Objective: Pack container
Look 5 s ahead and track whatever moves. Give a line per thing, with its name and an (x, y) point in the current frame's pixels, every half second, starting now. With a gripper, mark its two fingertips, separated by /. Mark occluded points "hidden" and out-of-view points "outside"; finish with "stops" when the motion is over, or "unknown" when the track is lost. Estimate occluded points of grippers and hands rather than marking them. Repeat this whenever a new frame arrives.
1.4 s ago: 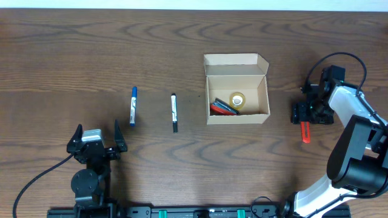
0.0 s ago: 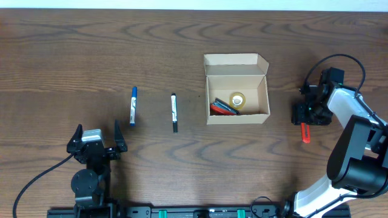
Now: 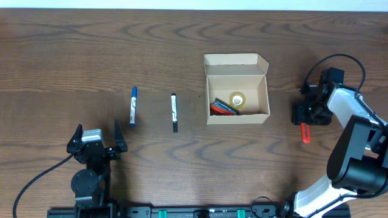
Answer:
red utility knife: (304, 122) (297, 105) (291, 88) (284, 71) (269, 81) (255, 90) (241, 100) stops
robot's right gripper: (294, 121)/(311, 121) (302, 119)/(302, 119) (310, 99)/(310, 99) (282, 70)/(282, 70) (246, 68)/(246, 67) (239, 91)/(239, 91) (238, 101)/(238, 101) (238, 105)/(238, 105) (236, 107)/(239, 100) (234, 104)/(239, 95) (256, 45)/(269, 32)

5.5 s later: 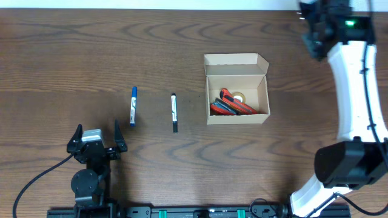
robot's left gripper: (82, 126)/(115, 122) (82, 126)/(115, 122) (82, 126)/(115, 122) (80, 121)/(114, 117) (78, 117)/(116, 120) (96, 69)/(129, 78) (97, 80)/(128, 83) (112, 94)/(139, 93) (117, 102)/(144, 100) (122, 104)/(148, 104) (118, 105)/(145, 105)
robot's right gripper: (318, 45)/(337, 37) (337, 53)/(365, 53) (330, 50)/(366, 54) stops

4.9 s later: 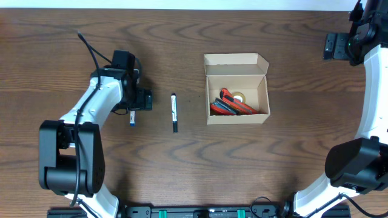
blue-capped marker: (133, 107) (133, 107) (133, 107) (133, 107) (133, 107) (133, 107) (133, 107) (133, 107) (134, 106) (141, 98) (169, 67)
robot's left gripper: (121, 106)/(147, 105) (114, 105)/(140, 104) (115, 106)/(141, 105) (116, 111)/(141, 110) (115, 111)/(140, 110) (123, 109)/(149, 110) (122, 110)/(148, 111) (123, 109)/(148, 110) (130, 108)/(140, 108) (135, 108)/(136, 108) (173, 56)/(174, 56)

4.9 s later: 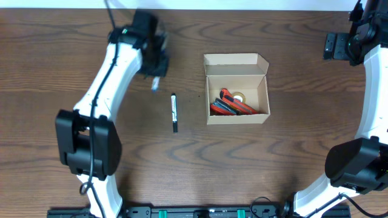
blue-capped marker: (159, 68) (208, 63) (230, 70) (238, 84) (242, 92) (237, 99) (233, 100) (233, 101) (233, 102) hidden hidden
robot's left gripper: (160, 68)/(161, 68) (214, 54)/(215, 54) (227, 73)/(228, 73) (238, 87)/(238, 87) (241, 92)/(241, 93) (237, 100)/(237, 101) (232, 100)/(233, 101) (231, 100)/(233, 101) (230, 98)/(234, 102) (231, 83)/(238, 90) (193, 42)/(205, 50)

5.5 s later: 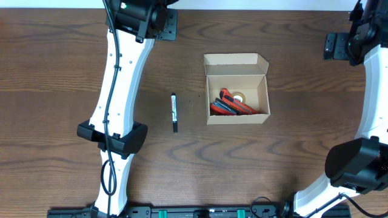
black-capped marker: (175, 113) (175, 113) (175, 113) (175, 113) (175, 113) (175, 113) (175, 113) (175, 113) (175, 113) (175, 112) (184, 79)
robot's left gripper: (145, 24)/(163, 27) (150, 49)/(166, 50) (145, 78)/(162, 79) (158, 101)/(173, 102) (165, 108)/(180, 107) (165, 108)/(179, 106) (166, 115)/(179, 114) (168, 115)/(181, 115) (168, 119)/(180, 118) (174, 118)/(174, 118) (181, 89)/(181, 89)

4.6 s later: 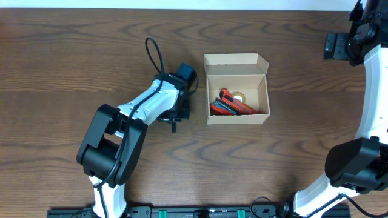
black-capped marker: (175, 112) (187, 70) (207, 40) (223, 30) (242, 40) (249, 75) (246, 88) (247, 92) (239, 97) (235, 95) (239, 101)
robot's left gripper: (173, 119)/(174, 119) (184, 77)/(185, 77) (207, 46)/(208, 46) (219, 20)/(220, 20) (240, 47)/(241, 47) (246, 80)/(247, 80) (243, 92)/(244, 93) (244, 95)/(244, 96) (237, 101)/(237, 102) (231, 98)/(232, 99) (229, 97)/(234, 100)

